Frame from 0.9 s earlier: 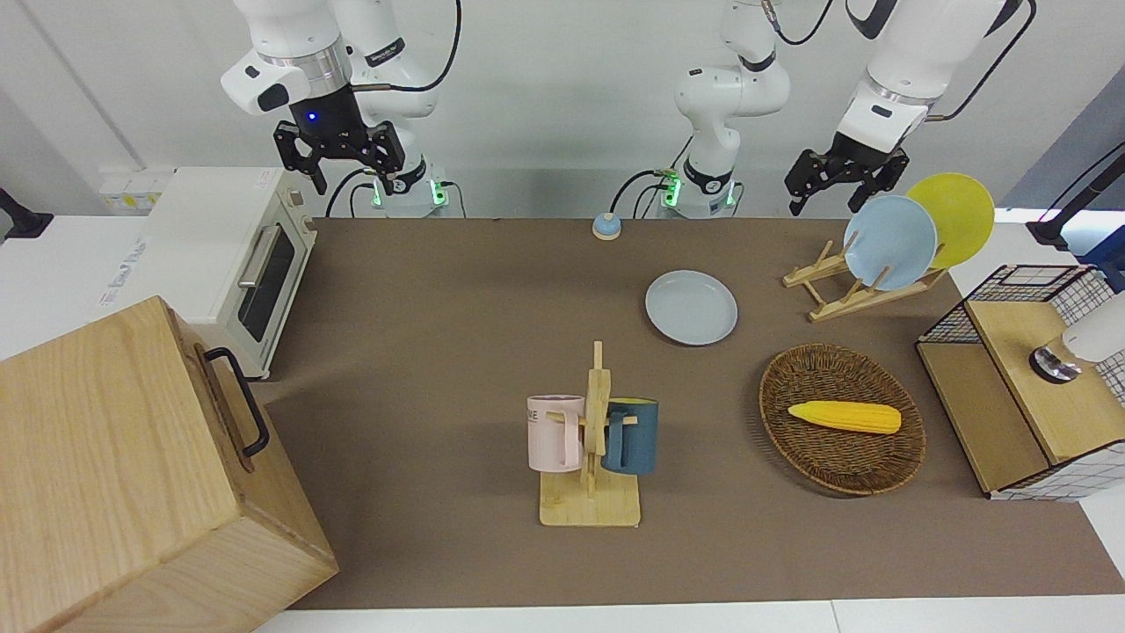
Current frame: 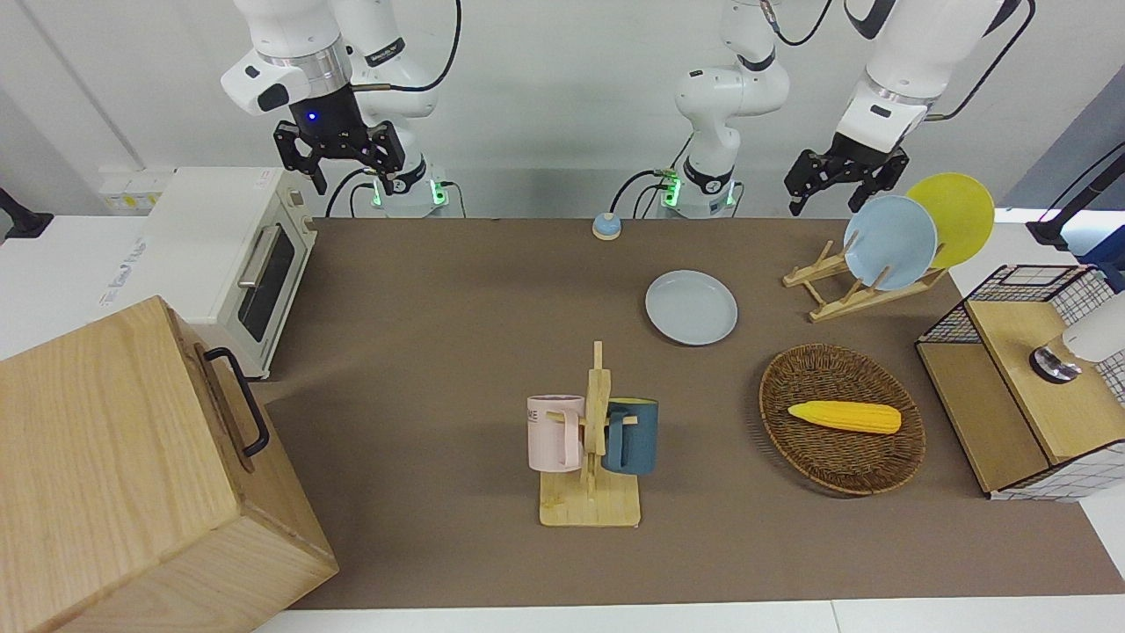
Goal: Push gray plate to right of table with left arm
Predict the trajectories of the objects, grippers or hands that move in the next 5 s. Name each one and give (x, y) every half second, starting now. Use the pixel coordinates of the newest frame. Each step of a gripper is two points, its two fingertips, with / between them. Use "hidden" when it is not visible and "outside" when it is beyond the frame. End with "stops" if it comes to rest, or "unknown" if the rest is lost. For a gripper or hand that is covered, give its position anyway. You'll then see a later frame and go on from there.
gray plate: (691, 308) (691, 308) (691, 308) (691, 308) (691, 308) (691, 308) (691, 308) (691, 308) (692, 306) (681, 307) (642, 306)
robot's left gripper: (796, 211)/(851, 207) (798, 211)/(852, 208) (795, 245)/(844, 239) (773, 268)/(819, 263) (751, 276)/(791, 272) (730, 290)/(764, 285) (720, 292)/(749, 288) (726, 295)/(736, 294) (727, 296)/(728, 296) (701, 297)/(702, 296) (661, 293)/(662, 293)

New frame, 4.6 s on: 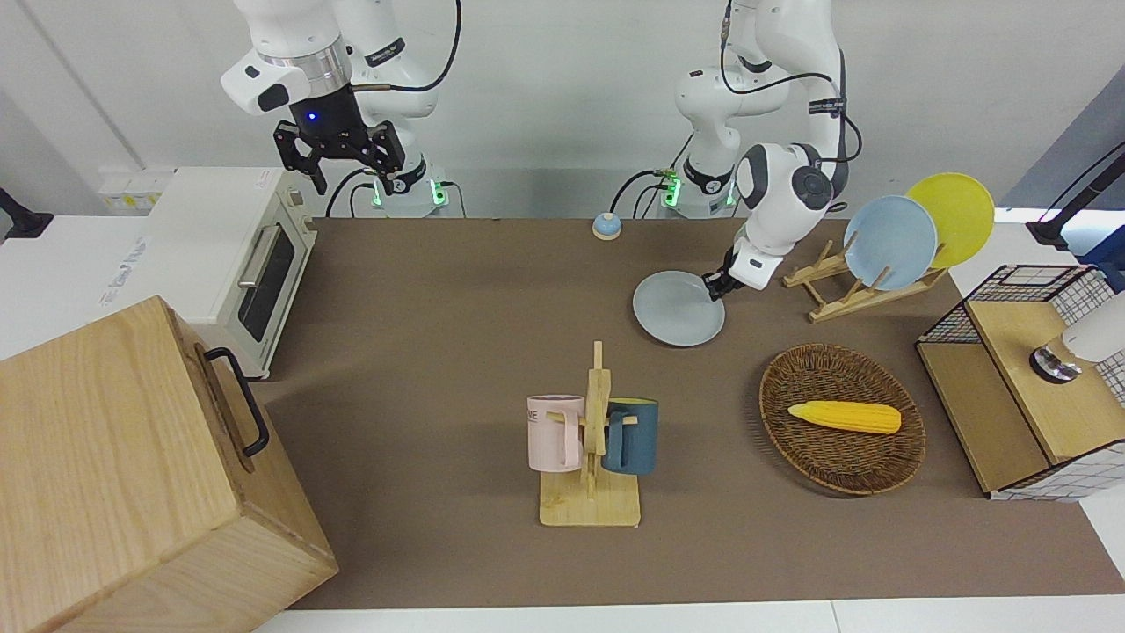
gray plate: (678, 308) (633, 305) (587, 303) (546, 301) (526, 304) (498, 306) stops
robot's left gripper: (690, 296)/(691, 296) (653, 293)/(654, 293) (611, 288)/(612, 288) (581, 292)/(582, 292) (549, 297)/(549, 297) (523, 299)/(540, 298) (519, 281)/(557, 277) (569, 249)/(608, 244) (659, 247)/(703, 241) (723, 238)/(773, 232) (780, 226)/(833, 221)

